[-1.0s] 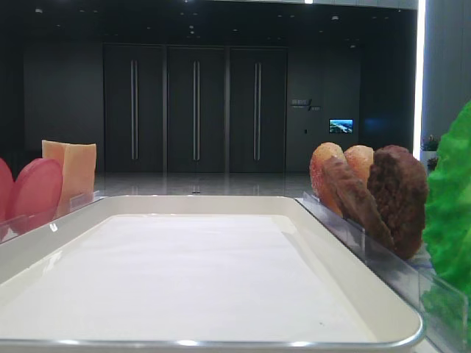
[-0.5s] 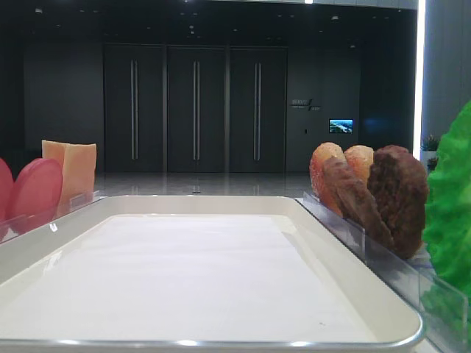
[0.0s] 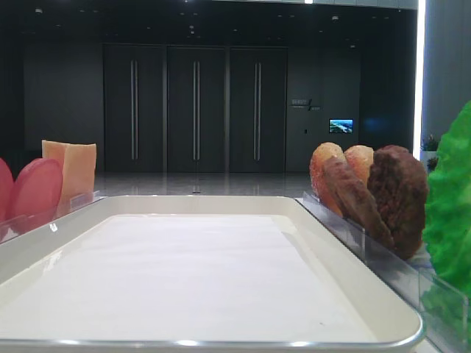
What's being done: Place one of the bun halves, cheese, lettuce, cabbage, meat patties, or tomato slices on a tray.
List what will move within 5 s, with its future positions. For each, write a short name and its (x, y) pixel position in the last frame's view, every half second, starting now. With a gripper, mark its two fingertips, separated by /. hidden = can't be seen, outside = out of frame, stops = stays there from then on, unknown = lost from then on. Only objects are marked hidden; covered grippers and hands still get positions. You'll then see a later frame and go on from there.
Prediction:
bun half with pale cut face: hidden hidden hidden hidden hidden hidden hidden (10, 65) (122, 119) (201, 183) (200, 200)
black gripper: outside outside outside outside outside outside outside (0, 50)/(31, 46) (99, 104)/(138, 102) (174, 162)/(211, 162) (172, 182)/(213, 180)

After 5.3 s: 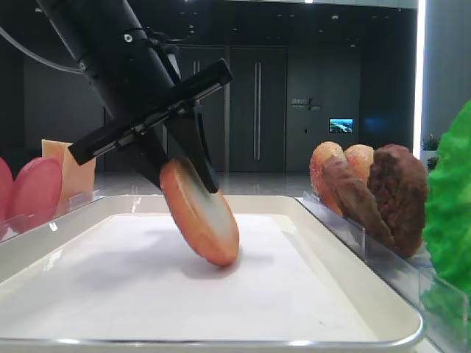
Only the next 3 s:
bun half with pale cut face: (199, 211) (169, 245) (160, 257) stops
black gripper: (171, 194)/(214, 191) (98, 141)/(158, 127) (31, 61)/(101, 54) outside outside outside outside

